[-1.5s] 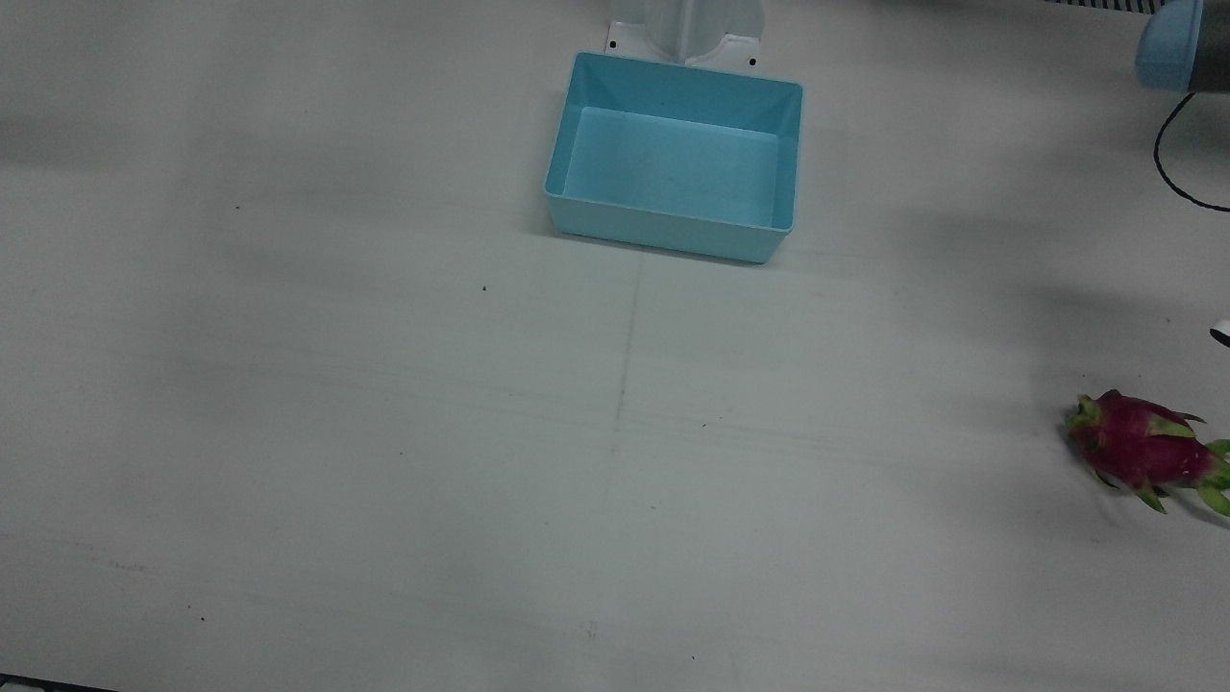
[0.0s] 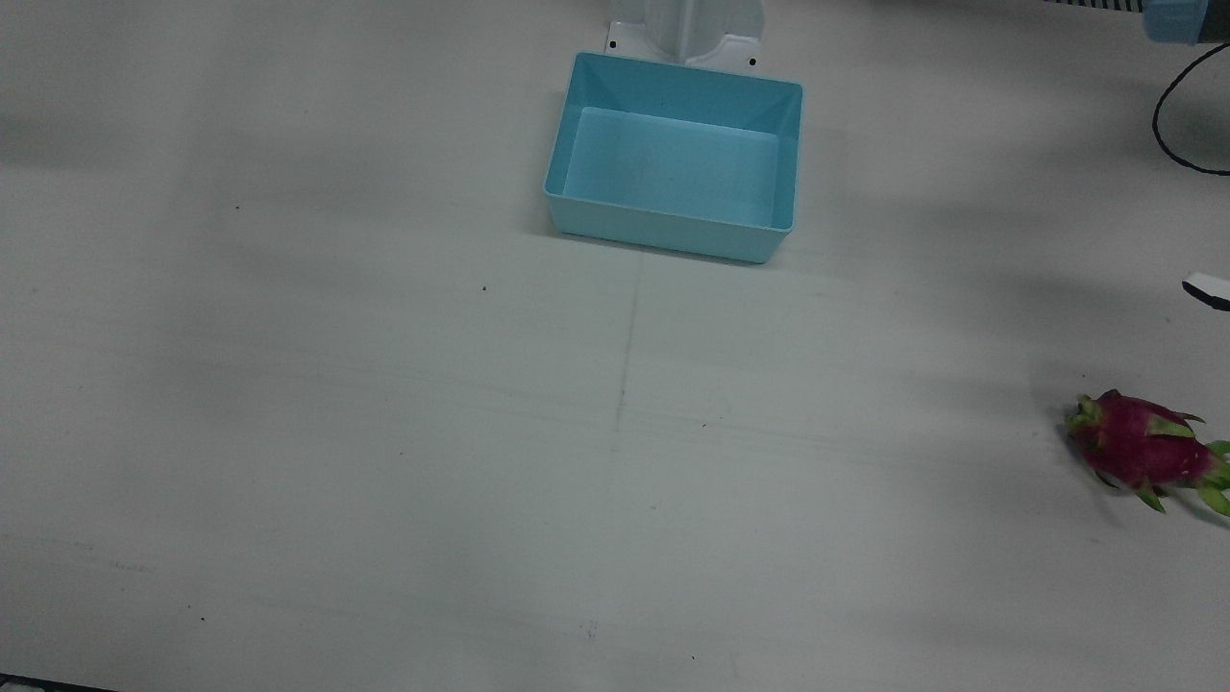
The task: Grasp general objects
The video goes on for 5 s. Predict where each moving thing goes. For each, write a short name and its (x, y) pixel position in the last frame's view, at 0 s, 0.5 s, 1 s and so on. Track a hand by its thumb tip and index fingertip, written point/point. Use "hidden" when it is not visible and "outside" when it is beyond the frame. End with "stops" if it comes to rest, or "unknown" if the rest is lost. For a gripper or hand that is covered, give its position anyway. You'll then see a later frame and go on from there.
white robot hand: (1186, 283)/(1228, 432) (1181, 309)/(1218, 467) (1179, 338)/(1201, 494) (1205, 385)/(1149, 465) (1192, 385)/(1134, 471) (1176, 381)/(1121, 479) (1161, 377)/(1108, 487) (1162, 381)/(1104, 491) (1167, 386)/(1101, 494) (1166, 388)/(1104, 489) (1168, 390)/(1109, 483)

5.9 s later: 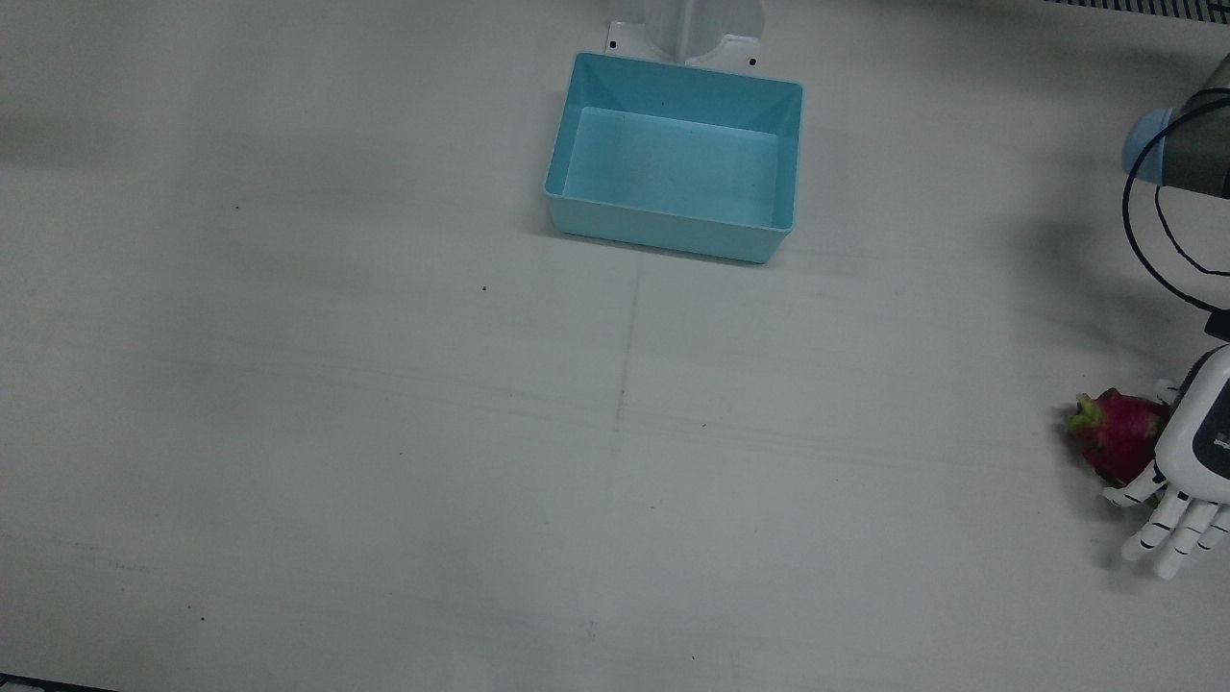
pink dragon fruit: (1144, 444) (1142, 445) (1140, 446) (1137, 442) (1135, 437) (1133, 436) (1132, 435) (1127, 433) (1121, 431) (1146, 423) (1198, 408)
white robot hand: (1161, 386)/(1107, 492) (1159, 386)/(1114, 490) (1157, 386)/(1122, 488) (1161, 386)/(1127, 488) (1165, 386)/(1133, 488) (1174, 389)/(1132, 492) (1185, 392)/(1130, 497) (1176, 387)/(1125, 491) (1166, 381)/(1119, 484) outside outside

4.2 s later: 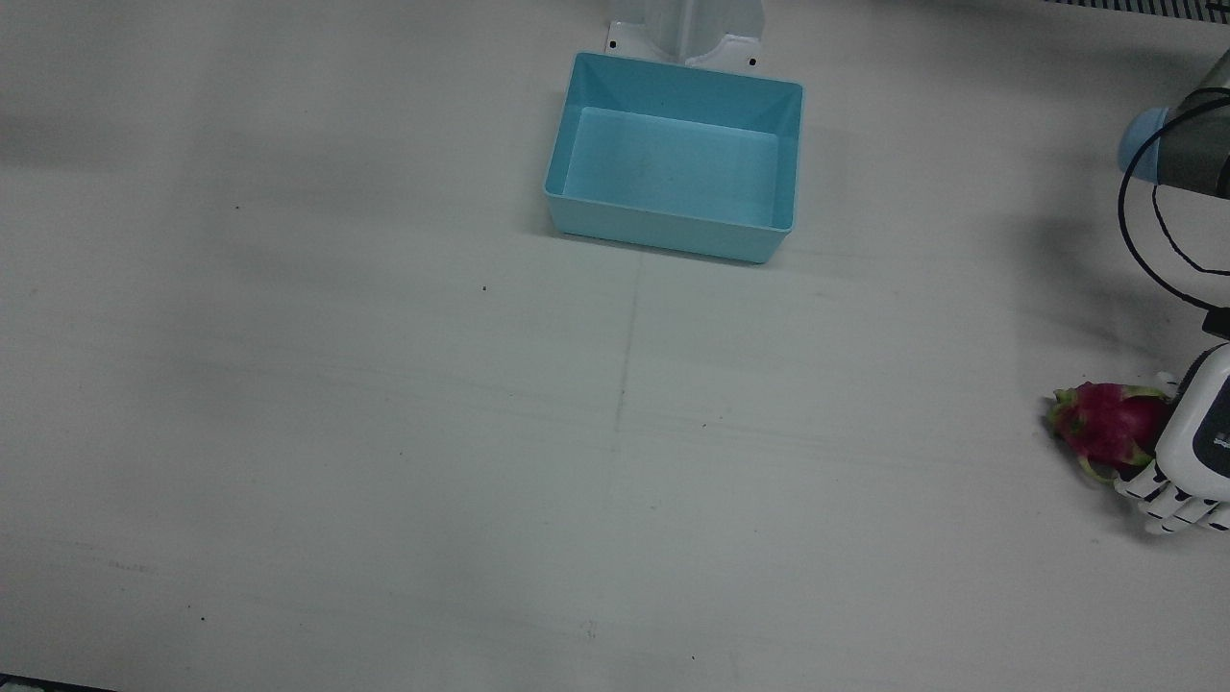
pink dragon fruit: (1119, 431) (1170, 416) (1222, 402) hidden hidden (1085, 83) (928, 57) (772, 31) (707, 16) (679, 6) (689, 69)
white robot hand: (1161, 379)/(1117, 481) outside outside outside outside (1142, 28)/(1017, 154) (959, 16)/(863, 91) (775, 4)/(708, 28) (706, 0)/(644, 6) (686, 0)/(616, 1) (665, 0)/(582, 0)

